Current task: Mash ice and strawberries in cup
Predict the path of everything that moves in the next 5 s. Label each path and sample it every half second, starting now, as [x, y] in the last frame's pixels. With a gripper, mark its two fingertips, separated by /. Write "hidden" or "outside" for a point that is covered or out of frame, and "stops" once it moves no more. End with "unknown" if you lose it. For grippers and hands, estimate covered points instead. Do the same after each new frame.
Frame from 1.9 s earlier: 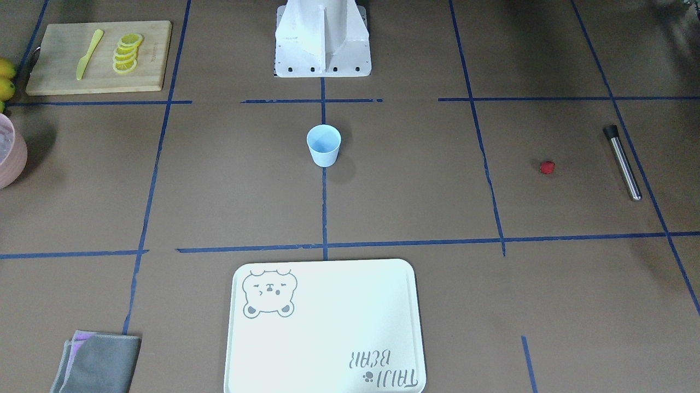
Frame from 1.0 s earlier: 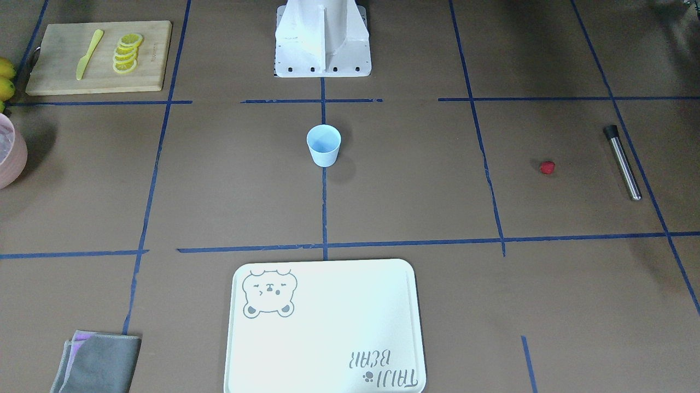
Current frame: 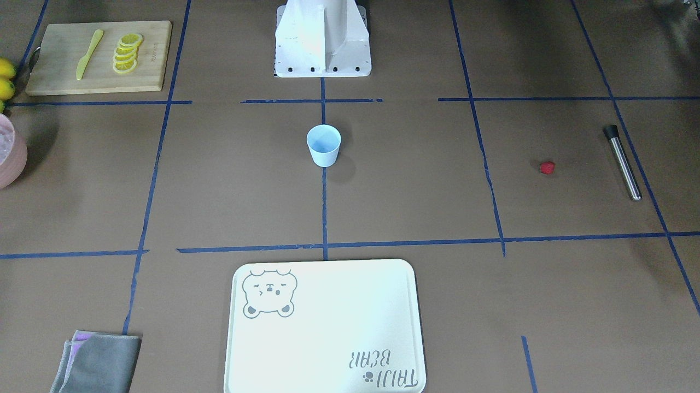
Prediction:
clear ice cube: hidden [1, 189] [75, 173] [196, 147] [305, 123] [326, 122] [324, 129] [323, 132] [323, 132] hidden hidden
robot's right gripper: outside outside [141, 173]/[129, 175] [274, 136]/[263, 137] [322, 119]/[312, 119] [334, 121]/[324, 121] [329, 128]/[319, 128] [328, 130]/[318, 130] [338, 129]/[310, 128] [318, 119]/[276, 119] [223, 103]/[174, 106]

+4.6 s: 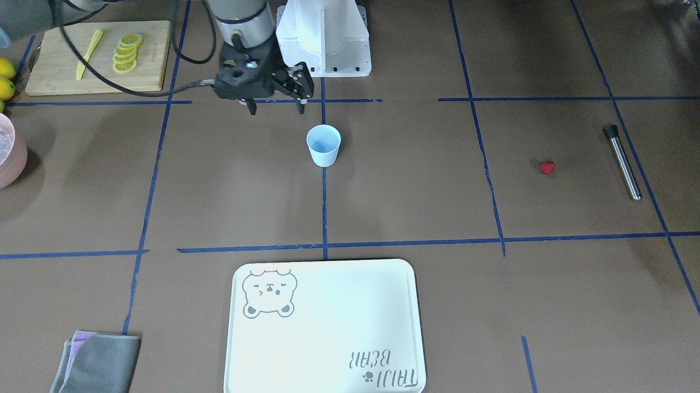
robot's right gripper: [303, 116]/[260, 116] [205, 102]/[156, 105] [79, 96]/[26, 104] outside outside outside outside outside outside stops

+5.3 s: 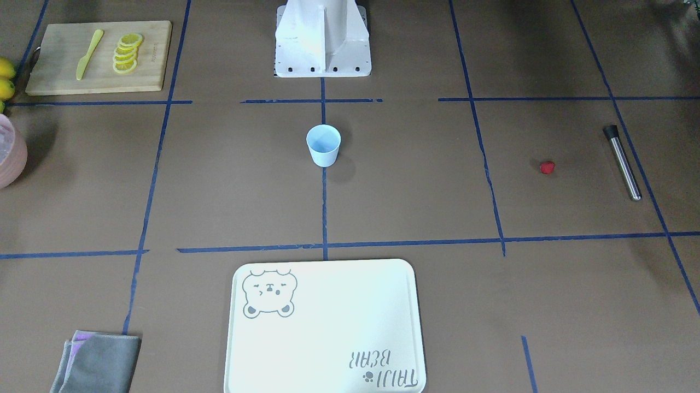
clear ice cube: hidden hidden hidden hidden [153, 121] [218, 129] [296, 137] [325, 142] [322, 145] stops
robot's right gripper: outside outside outside [6, 124]/outside [157, 122]/[144, 125] [286, 139]/[275, 140] [330, 145]/[319, 146] [330, 141]/[320, 142] [329, 138]/[319, 138] [337, 135]/[310, 137] [333, 125]/[293, 127]

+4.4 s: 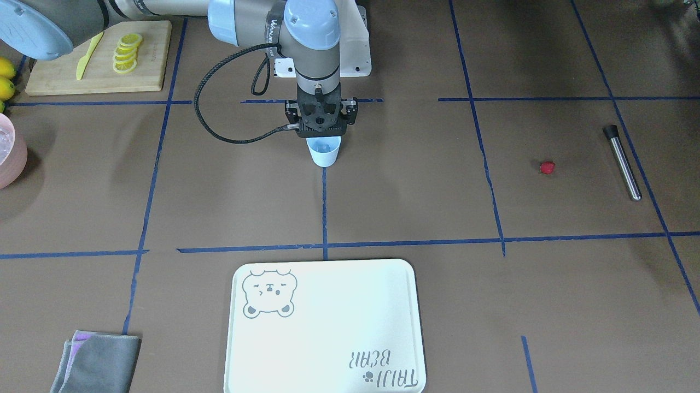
robot's right gripper: [336, 136]/[311, 137] [337, 127]/[299, 129] [248, 107]/[202, 109] [123, 98]/[71, 105] [3, 98]/outside outside outside outside outside outside outside

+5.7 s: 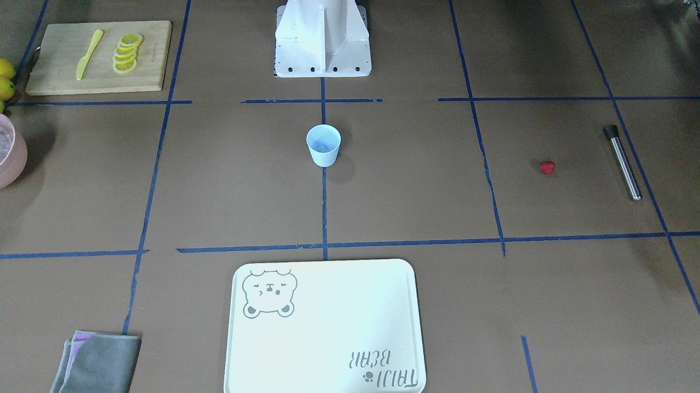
clear ice cube: hidden hidden hidden hidden hidden [74, 165] [171, 153] [269, 141] [318, 138] [321, 142] [323, 146]
robot's right gripper: outside outside outside outside outside [103, 166]/[88, 170] [252, 145]/[240, 147] [315, 144]/[303, 146] [325, 136]/[314, 137] [327, 134]/[317, 135] [333, 132]/[311, 135]

